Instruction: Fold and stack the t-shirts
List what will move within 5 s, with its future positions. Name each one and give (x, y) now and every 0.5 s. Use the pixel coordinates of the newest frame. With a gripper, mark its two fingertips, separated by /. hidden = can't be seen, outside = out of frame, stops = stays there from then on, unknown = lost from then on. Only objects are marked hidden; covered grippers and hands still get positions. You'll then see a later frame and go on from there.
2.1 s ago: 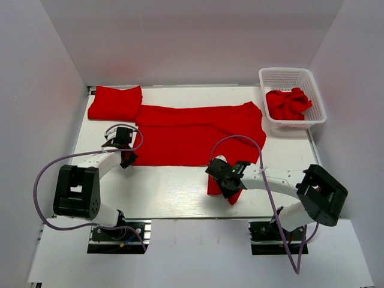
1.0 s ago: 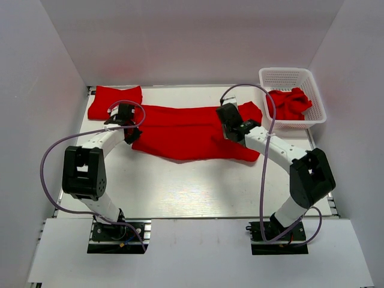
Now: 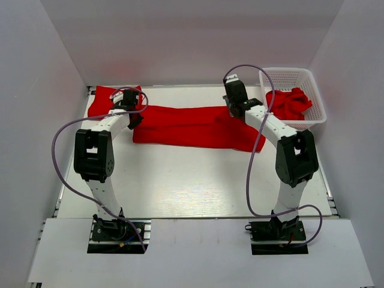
red t-shirt: (199, 127) (200, 126) (200, 126) (200, 126) (198, 126) (192, 133) (193, 151) (193, 151) (194, 148) (197, 140) (200, 134)
robot's left gripper: (135, 125)/(135, 125) (136, 124)/(136, 124) (128, 123)/(142, 114) (138, 108)/(155, 102) (148, 125)/(164, 121) (162, 159)/(177, 157) (182, 189)/(197, 191) (158, 156)/(177, 156) (131, 163)/(148, 155) (139, 163)/(156, 156) (159, 162)/(174, 160)
robot's right gripper: (238, 109)/(238, 109) (235, 102)/(235, 102) (226, 102)/(242, 96) (224, 121)/(241, 119) (224, 131)/(240, 132) (210, 114)/(223, 114) (197, 112)/(209, 112) (198, 114)/(213, 112) (197, 138)/(213, 137) (199, 117)/(214, 118) (204, 127)/(220, 126)

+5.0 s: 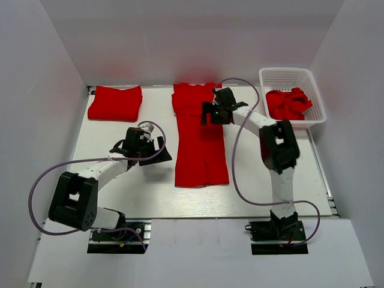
red t-shirt: (200, 134) (200, 134) (200, 134) (200, 135) (200, 136) (199, 135) (198, 134) (197, 129) (196, 123) (196, 120) (196, 118)
robot's left gripper: (156, 162)/(171, 159) (165, 175)/(181, 178) (170, 174)/(184, 177) (183, 179)/(183, 179) (183, 180)/(183, 180) (182, 185)/(182, 185) (183, 183)/(183, 183) (181, 160)/(181, 160) (179, 142)/(179, 142) (178, 131)/(178, 131) (176, 126)/(176, 126)
robot's right gripper: (202, 124)/(217, 123) (226, 158)/(244, 157) (224, 169)/(242, 169) (220, 176)/(237, 176) (222, 178)/(232, 179) (226, 183)/(226, 183) (222, 169)/(222, 169) (218, 151)/(218, 151) (218, 134)/(218, 134) (218, 126)/(218, 126) (217, 123)/(217, 123)

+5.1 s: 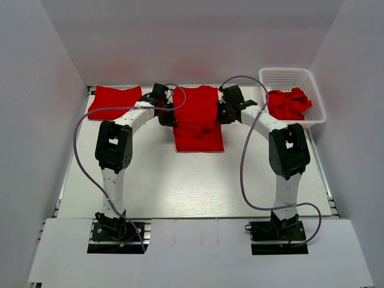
red t-shirt: (196, 118) (196, 118) (196, 118) (196, 118) (196, 118) (196, 118) (196, 118) (196, 118) (196, 118) (195, 122) (193, 132)
robot's left gripper: (177, 126)/(177, 126) (169, 124)/(184, 122) (154, 124)/(172, 122) (147, 154)/(165, 151) (146, 154)/(164, 151) (146, 154)/(164, 151) (153, 147)/(170, 145) (168, 145)/(185, 146) (172, 147)/(183, 148) (179, 149)/(179, 149) (178, 163)/(178, 163)
robot's right gripper: (217, 123)/(217, 123) (211, 116)/(222, 115) (208, 128)/(223, 125) (193, 141)/(205, 135) (187, 136)/(199, 130) (181, 110)/(194, 105) (199, 117)/(215, 113) (219, 144)/(235, 143) (219, 149)/(228, 149) (219, 153)/(219, 153) (226, 159)/(226, 159)

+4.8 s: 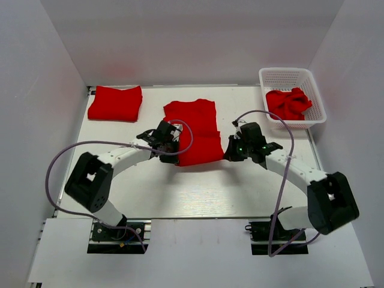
red t-shirt: (193, 133) (194, 131) (191, 126) (189, 122) (188, 119) stops
robot's left gripper: (178, 163)/(178, 163) (179, 149)/(179, 149) (175, 127)/(175, 127) (173, 114)/(173, 114) (171, 112)/(171, 112) (157, 102)/(173, 97) (158, 109)/(169, 109) (167, 112)/(174, 112) (168, 113)/(174, 112) (172, 114)/(173, 114) (172, 117)/(172, 117)
robot's right gripper: (224, 157)/(224, 157) (226, 147)/(226, 147) (219, 118)/(219, 118) (218, 104)/(218, 104) (213, 101)/(213, 101) (202, 91)/(216, 90) (207, 101)/(222, 99) (206, 104)/(221, 102) (205, 107)/(219, 106) (204, 107)/(217, 106) (209, 108)/(209, 108)

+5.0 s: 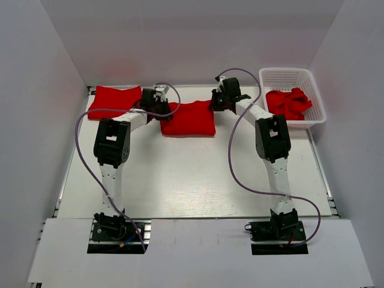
red t-shirt: (188, 119) (183, 113) (181, 112) (181, 112) (181, 112) (181, 112) (182, 112) (183, 113) (168, 103) (151, 94) (136, 87)
robot's left gripper: (172, 117)/(172, 117) (163, 102)/(163, 102) (159, 105)/(159, 105) (152, 103)/(163, 102) (148, 106)/(163, 106) (155, 109)/(168, 109) (165, 111)/(167, 112) (167, 107)/(169, 107) (159, 87)/(160, 88) (142, 79)/(144, 79) (132, 71)/(133, 71)
robot's right gripper: (209, 108)/(209, 108) (207, 104)/(207, 104) (204, 98)/(204, 98) (201, 103)/(205, 102) (203, 94)/(217, 92) (206, 101)/(220, 99) (207, 107)/(221, 106) (221, 123)/(237, 122) (231, 123)/(249, 123) stops

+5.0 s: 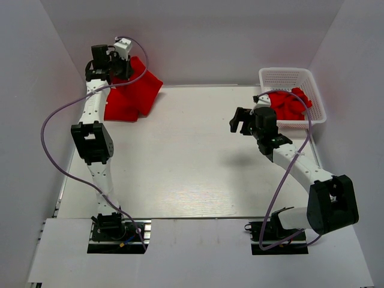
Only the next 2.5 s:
red t-shirt: (136, 87) (126, 85) (120, 90) (116, 97) stops
robot's left gripper: (131, 71)/(133, 71) (119, 68)/(121, 69) (107, 76)/(108, 76) (95, 87)/(108, 89) (85, 91)/(102, 90) (106, 85)/(123, 86)
robot's right gripper: (231, 122)/(248, 123) (228, 122)/(245, 123) (225, 118)/(242, 119) (223, 117)/(239, 119) stops

